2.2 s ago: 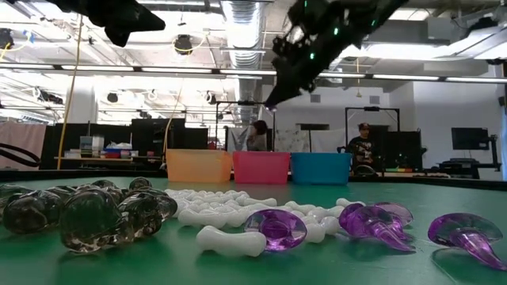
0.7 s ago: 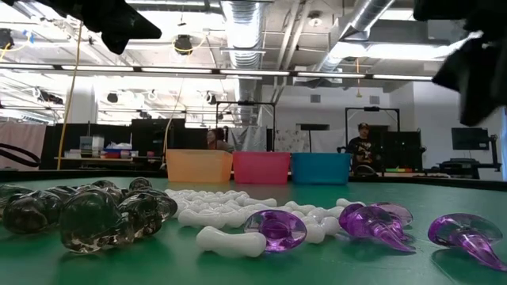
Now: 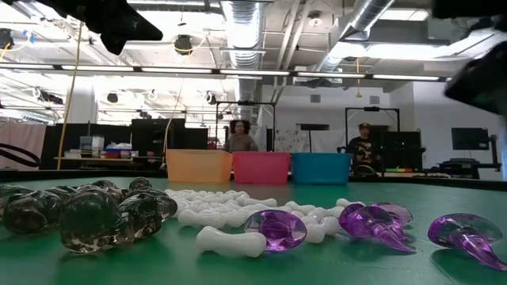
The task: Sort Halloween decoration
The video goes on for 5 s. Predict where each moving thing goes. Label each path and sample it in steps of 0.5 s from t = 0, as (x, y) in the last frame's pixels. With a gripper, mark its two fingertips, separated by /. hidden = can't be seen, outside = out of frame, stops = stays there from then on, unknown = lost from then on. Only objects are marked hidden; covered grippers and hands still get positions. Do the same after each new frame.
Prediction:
translucent purple plastic piece: hidden hidden hidden hidden hidden (494, 216) (422, 207) (301, 191) (228, 182) stops
robot's left gripper: (161, 37)/(161, 37) (161, 37)/(161, 37) (161, 38)/(161, 38) (161, 39)/(161, 39) (160, 42)/(160, 42) (159, 44)/(159, 44) (159, 44)/(159, 44) (159, 44)/(159, 44) (159, 45)/(159, 45) (158, 55)/(158, 55) (156, 64)/(156, 64)
robot's right gripper: outside outside outside outside outside (481, 233)/(476, 233) (366, 169)/(366, 169) (286, 111)/(286, 111) (254, 101)/(256, 102) (216, 142)/(224, 143) (217, 167)/(224, 165)

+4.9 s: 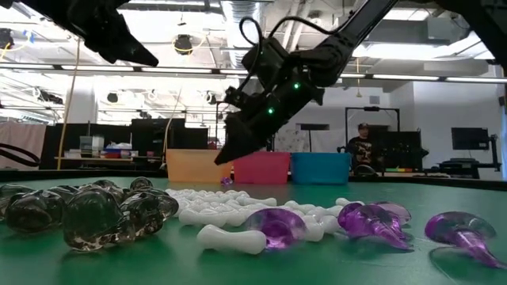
translucent purple plastic piece: (227, 182) (227, 182) (213, 182) (209, 182) (209, 182) (209, 182) (206, 182) (203, 181) (203, 182) (205, 182) (206, 174)
robot's right gripper: (216, 160)/(223, 159) (219, 177)/(227, 175) (223, 183)/(230, 178) (216, 177)/(224, 174) (205, 164)/(215, 163) (202, 171)/(212, 170) (204, 181)/(212, 179) (208, 181)/(208, 181) (205, 145)/(205, 145) (191, 155)/(204, 155) (194, 189)/(206, 188)

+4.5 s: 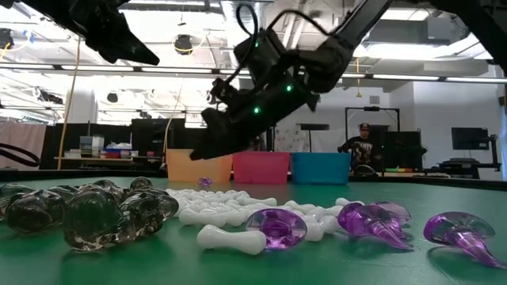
translucent purple plastic piece: (205, 182) (206, 174) (207, 165) (214, 146) (240, 132) hidden hidden hidden hidden hidden hidden
small white plastic bone: (350, 205) (350, 205) (350, 205) (350, 205) (350, 205) (350, 205) (350, 205) (350, 205) (349, 205) (348, 202) (340, 178)
robot's right gripper: (191, 155)/(204, 155) (194, 189)/(206, 188) (200, 189)/(200, 189) (200, 138)/(200, 138) (244, 133)/(246, 133) (230, 113)/(234, 124) (284, 139)/(275, 148) (344, 163)/(350, 172) (339, 200)/(347, 203) (357, 208)/(360, 208) (334, 172)/(334, 172)

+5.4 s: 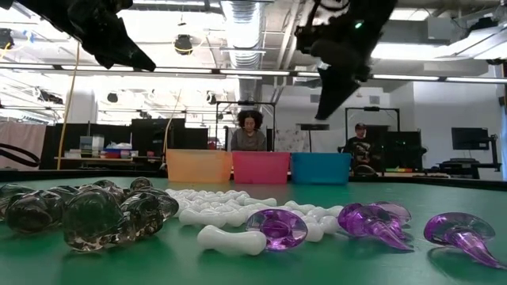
small white plastic bone: (237, 195) (237, 195) (237, 195) (237, 195) (249, 195) (268, 196) (270, 196) (273, 197) (278, 198) (284, 199) (265, 182)
robot's right gripper: (320, 119)/(320, 119) (324, 140)/(327, 139) (299, 126)/(302, 129) (242, 144)/(247, 145) (223, 194)/(231, 194) (252, 194)/(255, 192) (280, 162)/(273, 163) (277, 183)/(268, 179) (276, 206)/(269, 200) (279, 205)/(278, 205) (288, 149)/(288, 149)

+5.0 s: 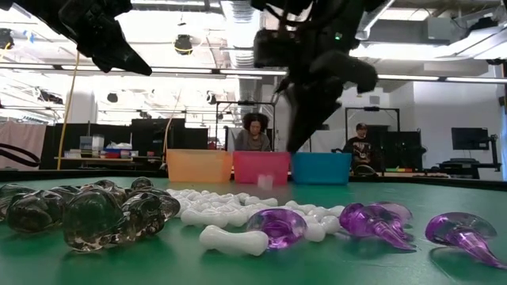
small white plastic bone: (265, 182) (253, 188) (253, 188) (253, 188) (253, 188) (254, 186) (254, 180) (254, 174) (274, 154) (307, 138) hidden
robot's left gripper: (149, 73)/(149, 73) (148, 75)/(148, 75) (148, 75)/(148, 75) (148, 75)/(148, 75) (148, 77)/(149, 72) (148, 79)/(148, 73) (149, 91)/(149, 86) (149, 95)/(150, 91) (149, 95)/(150, 91) stops
robot's right gripper: (288, 149)/(288, 149) (278, 109)/(278, 111) (261, 152)/(264, 154) (260, 151)/(265, 154) (248, 151)/(266, 158) (249, 177)/(267, 178) (257, 200)/(269, 199) (266, 192)/(267, 192) (283, 160)/(284, 160) (321, 123)/(321, 123) (307, 124)/(317, 123)

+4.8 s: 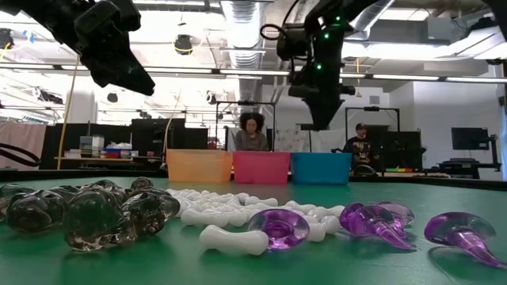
small white plastic bone: hidden hidden hidden hidden hidden hidden hidden (345, 98) (333, 116) hidden hidden
robot's right gripper: (319, 130)/(325, 129) (298, 103)/(301, 107) (465, 59)/(445, 84) outside outside outside outside (398, 114)/(397, 115) (327, 111)/(328, 111) (319, 144)/(324, 143) (295, 98)/(299, 104)

